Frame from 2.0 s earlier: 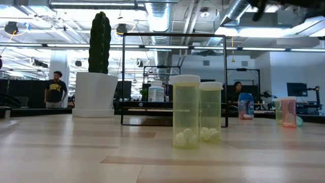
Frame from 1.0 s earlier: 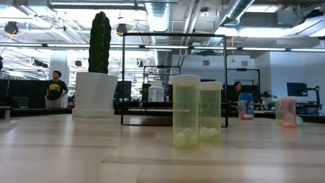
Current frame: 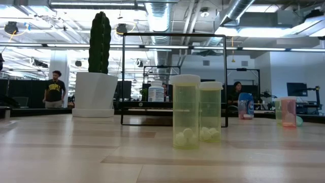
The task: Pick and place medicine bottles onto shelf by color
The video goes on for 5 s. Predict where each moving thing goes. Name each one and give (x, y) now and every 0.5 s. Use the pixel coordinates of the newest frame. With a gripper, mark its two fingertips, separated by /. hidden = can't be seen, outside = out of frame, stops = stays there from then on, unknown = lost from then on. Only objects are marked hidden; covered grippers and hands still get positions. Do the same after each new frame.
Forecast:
robot's right gripper: outside outside outside outside outside outside outside outside outside outside (169, 3)/(173, 2)

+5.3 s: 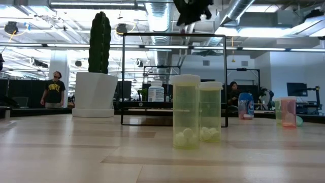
small pink bottle with teal cap: (183, 31) (187, 57) (174, 79) (167, 83) (170, 82) (166, 79) (180, 54) (191, 61) (186, 76) (177, 84) (168, 93)
robot's right gripper: (177, 26)/(181, 27) (179, 50)/(183, 52) (166, 76)/(171, 78) (162, 77)/(166, 79) (163, 73)/(165, 76) (162, 69)/(163, 73) (176, 48)/(176, 52) (191, 51)/(193, 55) (178, 66)/(181, 71) (165, 81)/(169, 84) (163, 84)/(167, 87)

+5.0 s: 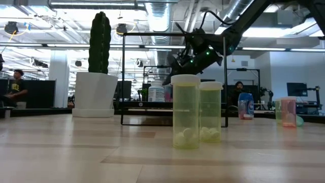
robot's right gripper: (163, 84)/(167, 87) (165, 86)/(169, 89) (165, 86)/(170, 89) (164, 90)/(169, 93) (162, 87)/(167, 90) (157, 80)/(164, 86) (171, 65)/(178, 68) (222, 69)/(226, 71) (243, 90)/(256, 90) (239, 90)/(253, 90) (241, 102)/(256, 102)

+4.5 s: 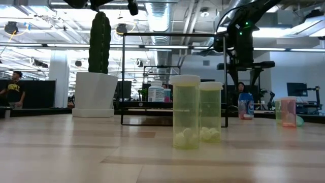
blue-capped antacid bottle: (246, 106) (248, 106) (250, 106) (245, 101) (214, 76) (194, 80) (188, 87) (186, 91) stops
robot's right gripper: (239, 90)/(253, 90) (241, 102)/(256, 102) (243, 108)/(258, 108) (244, 107)/(255, 107) (206, 74)/(215, 77) (189, 81)/(200, 83) (183, 90)/(193, 91) (179, 92)/(188, 93) (177, 91)/(187, 93) (182, 78)/(192, 80) (217, 55)/(225, 57)

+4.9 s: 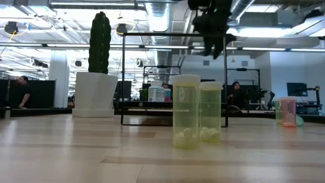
green pill vial with white cap: (280, 111) (280, 111) (280, 111) (281, 111) (282, 111) (255, 92) (220, 82) (192, 84) (177, 89) (174, 93) (172, 96)
robot's right gripper: (207, 56)/(216, 59) (267, 80)/(273, 79) (278, 90)/(286, 91) (276, 102)/(283, 103) (281, 105)/(287, 105) (267, 93)/(272, 95) (214, 71)/(219, 74) (187, 81)/(191, 83) (177, 90)/(181, 91) (172, 91)/(176, 92) (169, 91)/(174, 92)

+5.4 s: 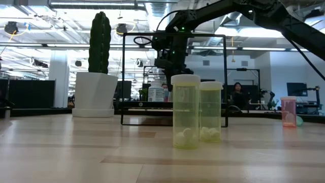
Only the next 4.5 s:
robot's right gripper: (170, 91)/(175, 92) (168, 91)/(174, 92) (168, 83)/(175, 84) (184, 61)/(189, 63) (236, 54)/(238, 54) (312, 78)/(313, 78) (283, 87)/(284, 87) (287, 98)/(286, 96) (295, 114)/(294, 112) (291, 114)/(291, 113)

